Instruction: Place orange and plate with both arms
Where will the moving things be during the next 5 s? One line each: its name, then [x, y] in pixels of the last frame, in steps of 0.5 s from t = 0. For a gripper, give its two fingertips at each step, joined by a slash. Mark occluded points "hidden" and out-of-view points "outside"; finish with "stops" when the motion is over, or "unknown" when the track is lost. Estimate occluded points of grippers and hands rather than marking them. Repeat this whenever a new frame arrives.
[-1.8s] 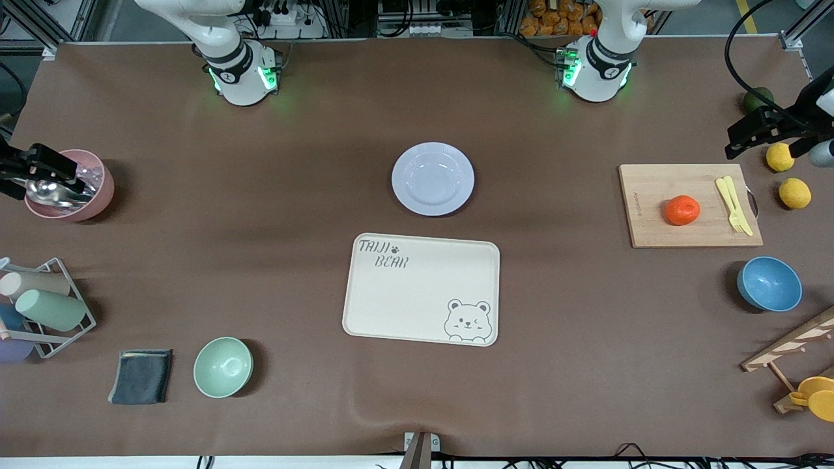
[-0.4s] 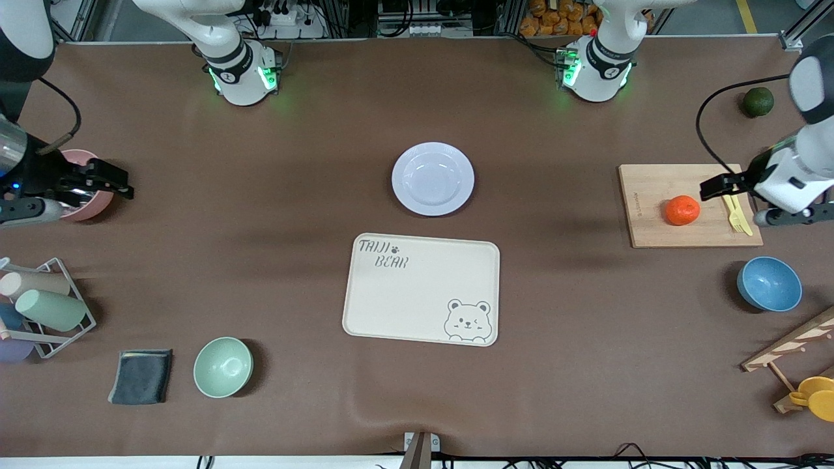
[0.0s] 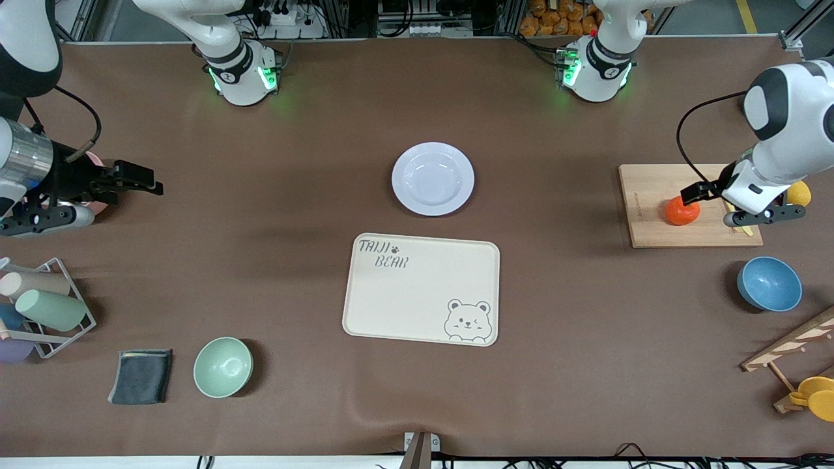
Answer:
orange: [682, 210] [682, 210] [682, 210] [682, 210] [683, 213] [681, 222] [639, 224] [557, 214] [480, 188] hidden hidden
robot's left gripper: [686, 203]/[726, 197] [680, 202]/[716, 197] [674, 206]/[708, 201] [669, 210]/[702, 205] [671, 211]/[696, 208] [670, 226]/[696, 224] [633, 223]/[662, 221] [541, 213]/[570, 208] [468, 184]/[495, 178] [431, 170]/[455, 162] [423, 177]/[445, 168]
robot's right gripper: [119, 199]/[161, 190] [156, 200]/[192, 190] [178, 203]/[210, 194] [190, 203]/[219, 194] [210, 199]/[234, 191] [228, 199]/[248, 193] [239, 199]/[258, 194] [251, 202]/[267, 196] [285, 212]/[301, 206] [322, 210]/[338, 204] [346, 210]/[363, 203]

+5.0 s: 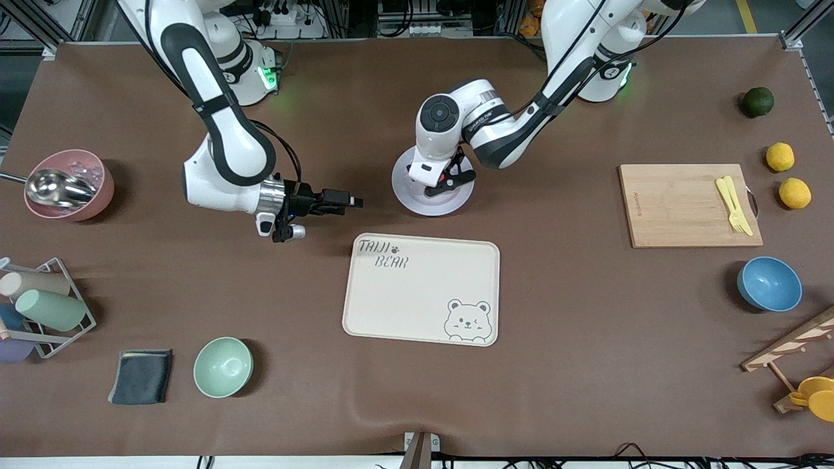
orange: hidden hidden hidden hidden [431, 179] [431, 179] [431, 179] [436, 180] [449, 185] [458, 192] [463, 208]
white plate: [433, 179] [433, 179] [433, 179] [433, 179] [433, 179] [433, 179] [434, 179] [437, 178] [444, 178] [448, 183] [454, 196]
robot's left gripper: [422, 178]/[445, 169] [418, 177]/[441, 169] [413, 191]/[444, 179] [500, 226]/[539, 211] [618, 237]/[666, 223] [690, 229]/[743, 220] [698, 220]/[752, 210] [707, 214]/[762, 202] [708, 207]/[763, 198] [711, 194]/[767, 187] [710, 191]/[766, 184]
robot's right gripper: [345, 210]/[362, 204] [343, 211]/[360, 205] [349, 209]/[365, 203] [366, 201]/[380, 195] [372, 197]/[384, 191] [389, 192]/[400, 185] [396, 191]/[405, 185] [402, 189]/[410, 185] [412, 187]/[413, 187] [415, 194]/[415, 194] [423, 198]/[424, 198]

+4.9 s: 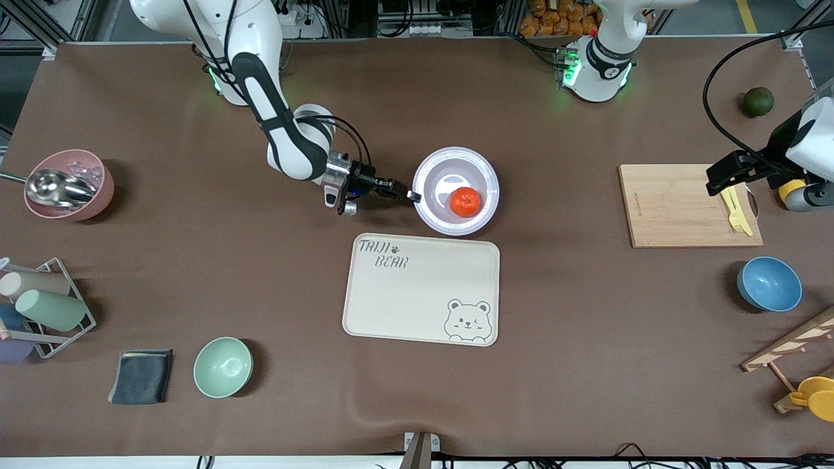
orange: [465, 202] [454, 230] [442, 259] [436, 279] stops
white plate: [456, 190] [444, 219] [433, 247] [427, 267] [431, 270] stops
robot's right gripper: [421, 198]/[422, 198] [419, 212]/[420, 212] [394, 263]/[394, 263] [389, 271]/[390, 271] [393, 274]/[393, 274] [395, 276]/[396, 276] [394, 277]/[396, 276] [388, 279]/[391, 278] [379, 280]/[383, 279] [366, 278]/[371, 278] [306, 271]/[319, 271]

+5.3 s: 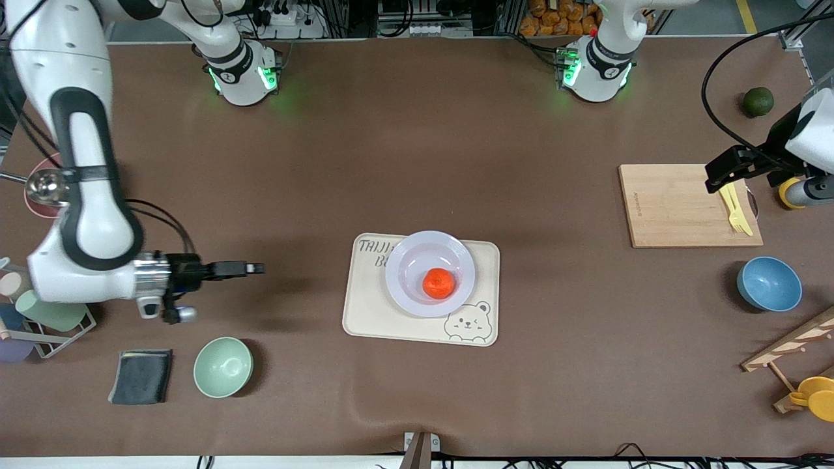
robot's left gripper: [710, 189]/[767, 182] [711, 188]/[767, 181] [714, 185]/[771, 178] [716, 183]/[774, 176] [714, 176]/[772, 169] [714, 175]/[772, 168] [720, 175]/[778, 168] [720, 175]/[778, 168] [720, 174]/[778, 167] [719, 166]/[777, 160] [724, 154]/[781, 149]
robot's right gripper: [249, 271]/[265, 268] [176, 272]/[198, 266] [107, 255]/[143, 245] [70, 218]/[113, 206] [50, 192]/[98, 185] [26, 186]/[79, 181] [21, 186]/[77, 183] [23, 188]/[80, 185] stops

